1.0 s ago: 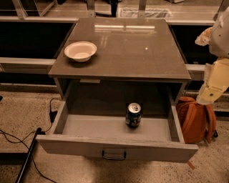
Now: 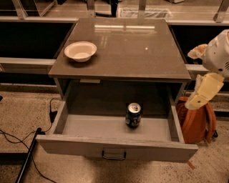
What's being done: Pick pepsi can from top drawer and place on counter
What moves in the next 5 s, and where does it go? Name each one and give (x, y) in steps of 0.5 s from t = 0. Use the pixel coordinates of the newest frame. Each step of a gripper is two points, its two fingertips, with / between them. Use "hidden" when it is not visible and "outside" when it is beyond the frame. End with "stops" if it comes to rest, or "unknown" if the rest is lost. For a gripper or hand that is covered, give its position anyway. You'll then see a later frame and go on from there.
blue pepsi can: (133, 115) (133, 115) (133, 115) (133, 115) (133, 115) (133, 115) (133, 115) (132, 118) (131, 120) (136, 108) (147, 91)
robot gripper with yellow fingers: (187, 106)/(189, 55) (168, 113)/(172, 69) (155, 121)/(160, 79) (145, 125)/(151, 86) (136, 123)/(144, 91) (129, 122)/(137, 96) (126, 125)/(133, 99) (126, 122)/(129, 105) (125, 120)/(127, 107) (129, 108)/(130, 96) (140, 92)/(141, 79)

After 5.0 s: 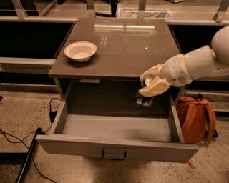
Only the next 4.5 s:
blue pepsi can: (147, 91) (156, 77) (156, 64) (158, 58) (154, 57) (149, 55) stops
robot gripper with yellow fingers: (140, 92)/(141, 79) (148, 75)/(147, 63) (147, 60)/(147, 52) (148, 52)/(148, 48) (145, 52)/(146, 46) (140, 51)/(143, 43) (138, 51)/(142, 43) (138, 53)/(144, 41) (137, 56)/(149, 35) (142, 54)/(153, 28)

